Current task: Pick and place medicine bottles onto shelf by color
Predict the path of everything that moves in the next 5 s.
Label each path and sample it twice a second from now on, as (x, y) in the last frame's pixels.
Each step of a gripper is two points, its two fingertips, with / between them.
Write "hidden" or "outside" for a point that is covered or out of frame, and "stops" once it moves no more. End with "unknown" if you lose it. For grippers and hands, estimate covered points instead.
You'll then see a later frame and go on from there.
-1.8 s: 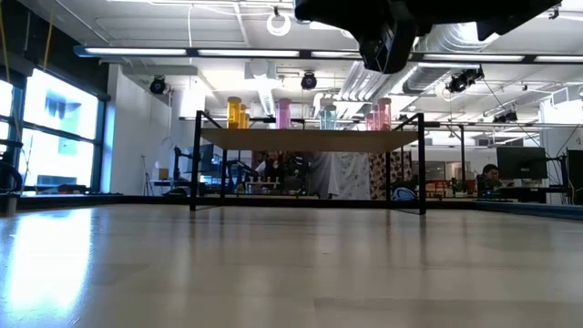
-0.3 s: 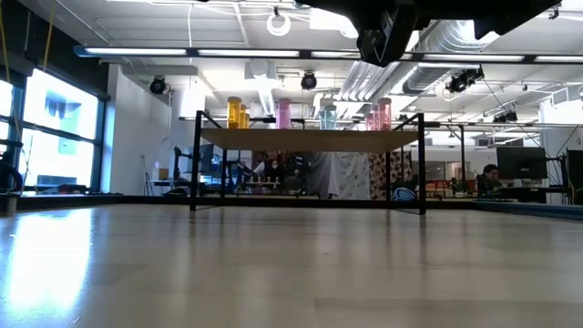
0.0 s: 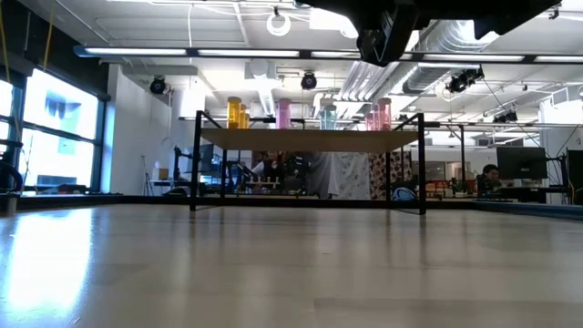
robot's right gripper: outside outside outside/(298, 17) (299, 5)/(299, 28) outside/(311, 21) outside outside outside outside outside outside

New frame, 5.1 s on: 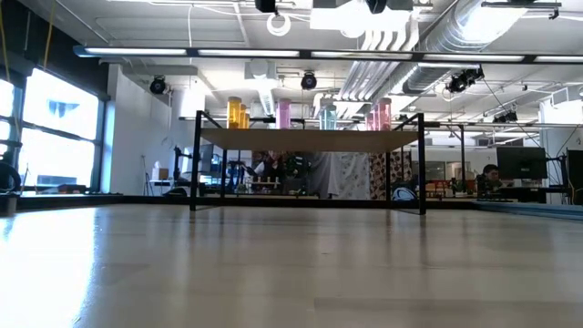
translucent blue medicine bottle: hidden hidden hidden hidden hidden (403, 54) (371, 82) (333, 100) (330, 108) (331, 113) (331, 114)
robot's right gripper: outside outside outside outside outside (393, 50)/(399, 58) (364, 83)/(372, 88) (324, 100)/(333, 103) (325, 111)/(334, 113) (325, 122)/(334, 124) (326, 123)/(337, 124)

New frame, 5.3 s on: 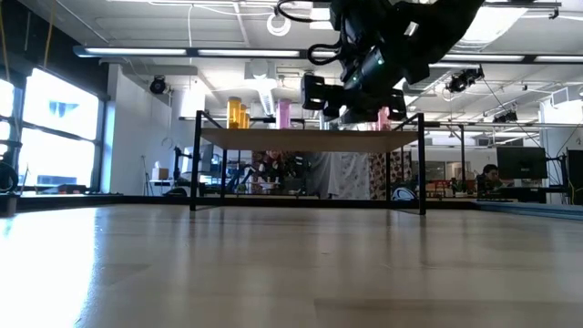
robot's left gripper: outside outside outside outside (168, 34)/(164, 11) (158, 75)/(153, 56) (155, 92)/(154, 88) (154, 99)/(154, 98) stops
robot's right gripper: (325, 119)/(340, 121) (325, 115)/(341, 118) (315, 121)/(331, 127) (326, 30)/(338, 45) outside outside outside outside/(480, 6) (464, 52)/(462, 66) (456, 85)/(453, 99) (455, 87)/(453, 102)

